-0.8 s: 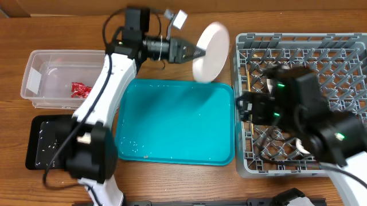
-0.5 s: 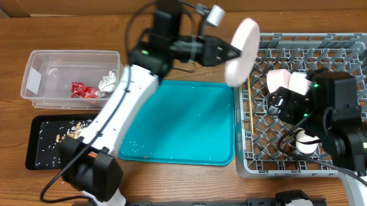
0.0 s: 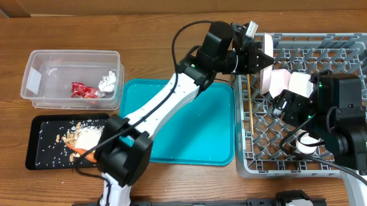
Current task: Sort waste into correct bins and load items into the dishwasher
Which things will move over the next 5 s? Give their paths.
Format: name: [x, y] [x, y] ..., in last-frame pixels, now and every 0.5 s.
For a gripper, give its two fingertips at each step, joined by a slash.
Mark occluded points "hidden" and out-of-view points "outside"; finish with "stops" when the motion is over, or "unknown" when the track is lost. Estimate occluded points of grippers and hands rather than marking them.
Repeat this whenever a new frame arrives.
pale pink plate: [267, 64] [261, 72] [264, 72] stops
robot's left gripper: [271, 60]/[271, 60] [261, 69]/[275, 62] [242, 78]/[262, 66] [165, 73]/[193, 64] [110, 92]/[148, 88] [112, 90]/[149, 86] [115, 89]/[152, 85] [118, 88]/[154, 84] [119, 87]/[155, 84] [119, 87]/[155, 84] [116, 87]/[152, 83]
robot's right gripper: [274, 104]/[304, 114] [274, 106]/[304, 115] [273, 106]/[304, 115] [252, 104]/[280, 107] [242, 104]/[272, 101] [244, 106]/[275, 103] [268, 101]/[304, 92] [257, 123]/[287, 116] [254, 120]/[284, 113] stops

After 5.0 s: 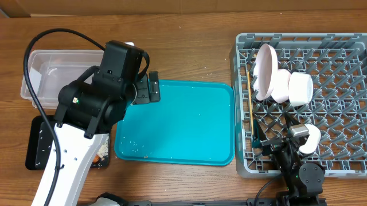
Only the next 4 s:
robot's left gripper: [116, 87]/[152, 83] [101, 67]/[137, 62] [96, 88]/[133, 92] [96, 113]/[130, 117] [106, 118]/[137, 122] stops

